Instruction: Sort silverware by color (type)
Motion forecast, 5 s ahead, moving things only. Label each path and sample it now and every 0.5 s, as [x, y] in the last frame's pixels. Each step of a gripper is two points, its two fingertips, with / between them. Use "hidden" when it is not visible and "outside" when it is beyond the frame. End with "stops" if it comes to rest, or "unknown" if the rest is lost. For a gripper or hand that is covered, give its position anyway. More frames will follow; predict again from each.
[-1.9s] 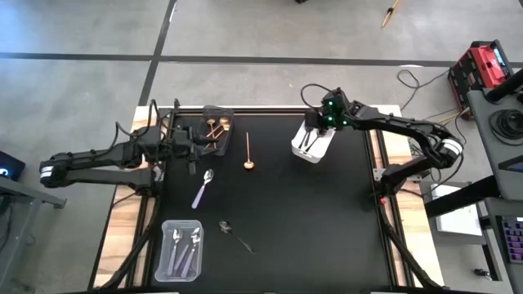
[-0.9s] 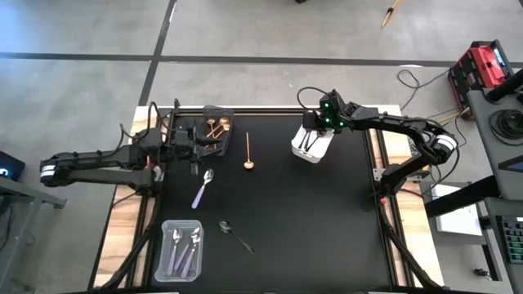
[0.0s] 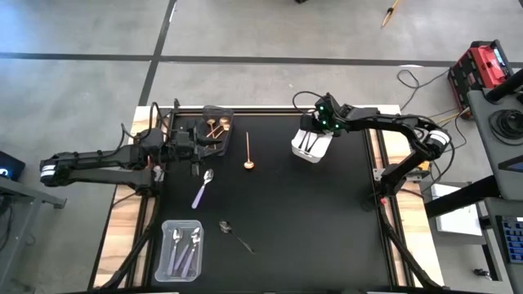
left gripper: [222, 141]/[222, 149] [222, 141]/[222, 149] [226, 143]/[226, 151] [235, 155]/[234, 161] [236, 177]/[233, 182] [224, 185]/[220, 191] [217, 191]/[212, 196] [207, 189]/[201, 191] [209, 191]/[201, 190] [205, 189]/[197, 186] [207, 189]/[197, 186]
right gripper: [308, 133]/[311, 134] [306, 132]/[315, 135] [303, 133]/[312, 137] [296, 134]/[300, 142] [290, 134]/[291, 142] [285, 130]/[283, 137] [284, 128]/[281, 134] stops

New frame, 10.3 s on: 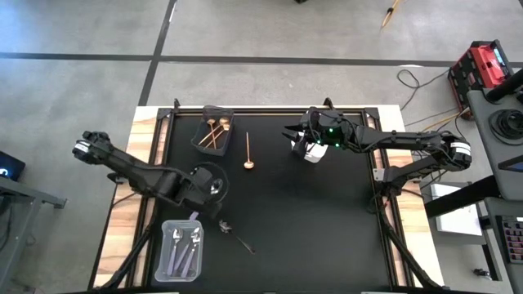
purple-handled spoon: [205, 200] [189, 225] [180, 242] [182, 249] [182, 249] [181, 248] hidden hidden hidden hidden hidden
left gripper: [207, 201]/[203, 199] [191, 225]/[188, 224] [182, 243]/[179, 241] [183, 250]/[180, 248] [183, 250]/[180, 248] [183, 249]/[179, 248] [181, 251]/[178, 249] stops

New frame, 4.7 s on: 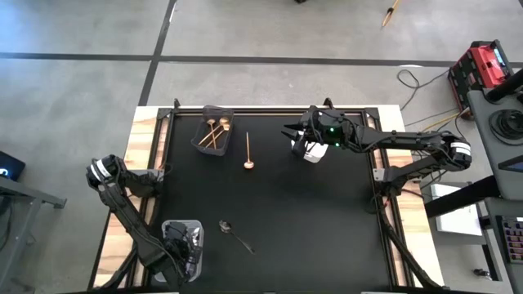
left gripper: [182, 253]/[176, 252] [185, 254]/[174, 251] [186, 252]/[175, 248] [202, 238]/[192, 233] [208, 213]/[200, 213] [210, 190]/[205, 196] [212, 166]/[209, 171] [205, 159]/[203, 163] [200, 156]/[199, 160] stops
right gripper: [284, 125]/[281, 131] [284, 125]/[281, 131] [284, 125]/[281, 131] [284, 125]/[281, 131] [283, 126]/[281, 133] [280, 132]/[278, 139] [271, 144]/[270, 151] [265, 146]/[263, 153] [260, 147]/[259, 153] [249, 153]/[251, 158] [247, 155]/[256, 157]

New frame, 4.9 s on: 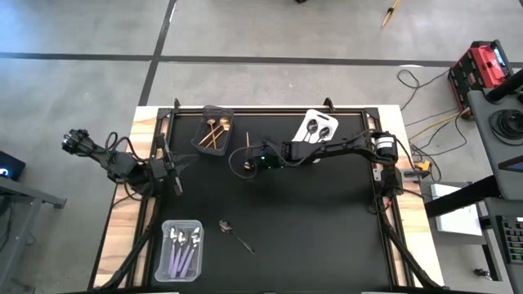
gold spoon: [248, 153] [248, 153] [248, 153] [248, 153] [249, 152] [250, 156] [251, 176] [254, 195] [258, 211] [261, 217] [261, 217]
left gripper: [199, 155]/[199, 159] [199, 155]/[199, 159] [199, 155]/[199, 159] [199, 155]/[199, 159] [199, 156]/[199, 160] [200, 160]/[200, 164] [207, 174]/[206, 178] [217, 190]/[215, 195] [234, 202]/[231, 207] [246, 206]/[243, 212] [252, 208]/[248, 214]
right gripper: [248, 155]/[256, 157] [245, 156]/[255, 156] [244, 156]/[254, 156] [244, 155]/[253, 155] [247, 155]/[251, 155] [248, 159]/[252, 158] [250, 179]/[254, 178] [255, 199]/[258, 196] [260, 214]/[262, 212] [263, 220]/[265, 217] [264, 221]/[266, 218]

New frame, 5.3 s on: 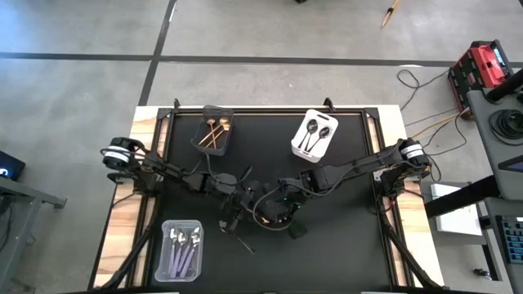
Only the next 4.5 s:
gold spoon: [260, 216] [259, 215] [257, 212] [253, 194] [235, 159] [221, 138] [217, 133] stops
left gripper: [253, 209]/[249, 214] [252, 209]/[250, 212] [251, 207]/[249, 210] [247, 192]/[246, 194] [230, 160]/[232, 163] [217, 141]/[219, 143] [212, 135]/[214, 138] [212, 136]/[215, 139] stops
right gripper: [263, 220]/[266, 217] [263, 220]/[266, 217] [263, 220]/[267, 213] [269, 214]/[270, 202] [272, 209]/[270, 196] [272, 208]/[268, 197] [273, 207]/[269, 197] [281, 202]/[277, 192] [287, 197]/[283, 187] [288, 196]/[284, 185]

